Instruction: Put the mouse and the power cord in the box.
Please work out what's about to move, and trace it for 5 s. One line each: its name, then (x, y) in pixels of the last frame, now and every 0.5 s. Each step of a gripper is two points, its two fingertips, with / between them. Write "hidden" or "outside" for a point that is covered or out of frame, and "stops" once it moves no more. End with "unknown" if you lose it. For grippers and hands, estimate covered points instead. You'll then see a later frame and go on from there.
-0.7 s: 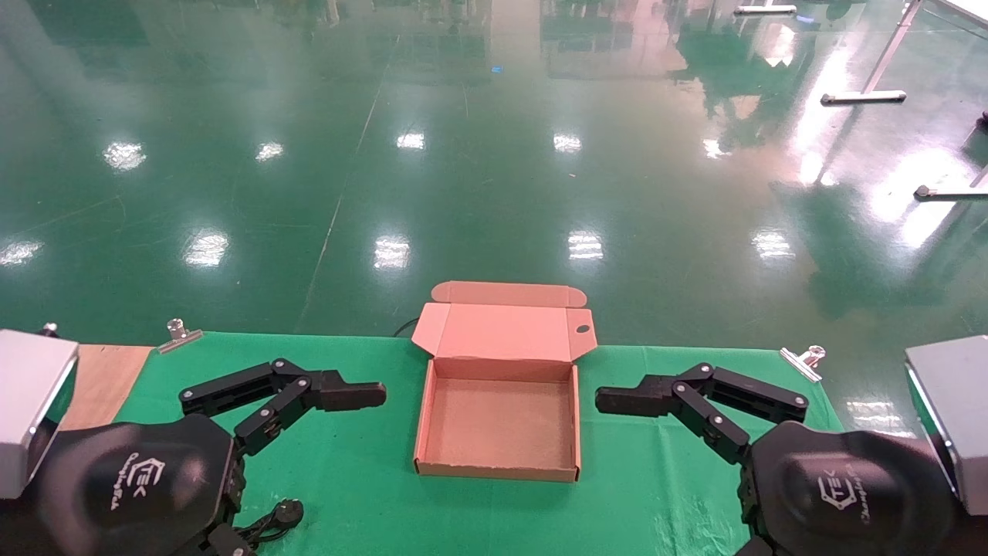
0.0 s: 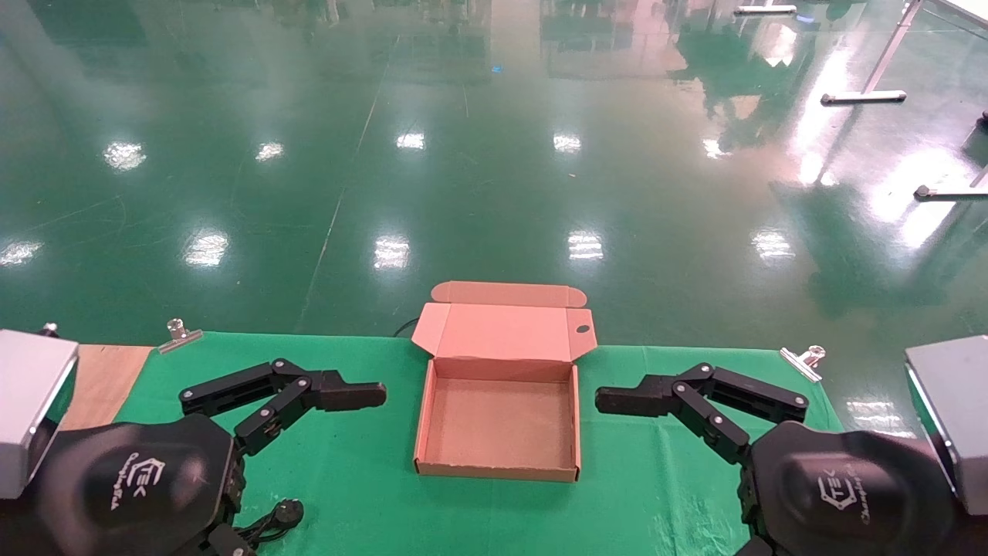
black bundled power cord: (244, 537) (244, 537) (244, 537) (244, 537) (244, 537) (244, 537) (242, 537) (239, 537) (225, 513) (324, 410) (422, 308)
robot's left gripper: (365, 554)/(369, 412) outside/(382, 458) outside/(302, 518) outside/(227, 516) outside/(233, 524) outside/(219, 520) outside/(208, 526) outside/(205, 539) (216, 511)/(219, 496) (291, 367)/(296, 353) (389, 297)/(394, 282)
robot's right gripper: outside/(606, 441) outside/(601, 454) outside/(650, 517) outside/(707, 542) outside/(716, 551) outside/(719, 553) outside outside (724, 554)/(721, 549) (680, 397)/(677, 392) (608, 314)/(606, 308)

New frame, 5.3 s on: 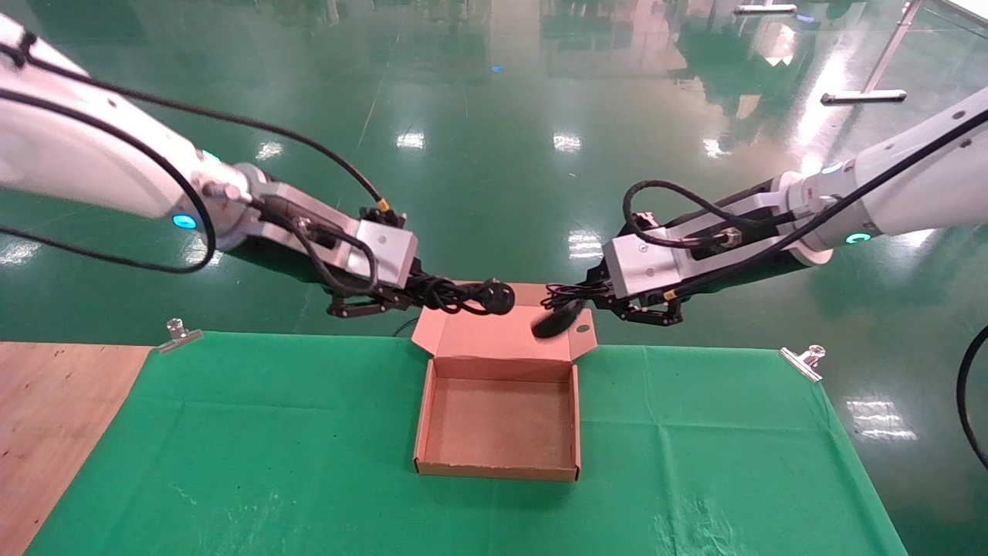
black bundled power cord: (442, 292) (482, 286) (497, 372) (500, 389) (499, 406) (499, 419) stops
black wired mouse: (571, 309) (648, 349) (636, 338) (613, 354) (546, 366) (490, 377) (486, 389) (508, 404) stops
robot's left gripper: (417, 291)/(422, 277) (463, 300)/(463, 288) (477, 371)/(476, 359) (480, 382)/(478, 366) (462, 388)/(455, 354) (378, 415)/(361, 354) (325, 427)/(303, 360) (322, 427)/(300, 359) (328, 423)/(306, 354) (344, 418)/(322, 342) (355, 430)/(338, 342)
robot's right gripper: (595, 310)/(594, 305) (618, 316)/(617, 310) (637, 326)/(636, 321) (622, 340)/(621, 335) (566, 342)/(565, 336) (493, 371)/(491, 366) (482, 391)/(481, 387) (504, 422)/(502, 417) (501, 440)/(498, 424) (485, 480)/(489, 435) (489, 490)/(506, 419)

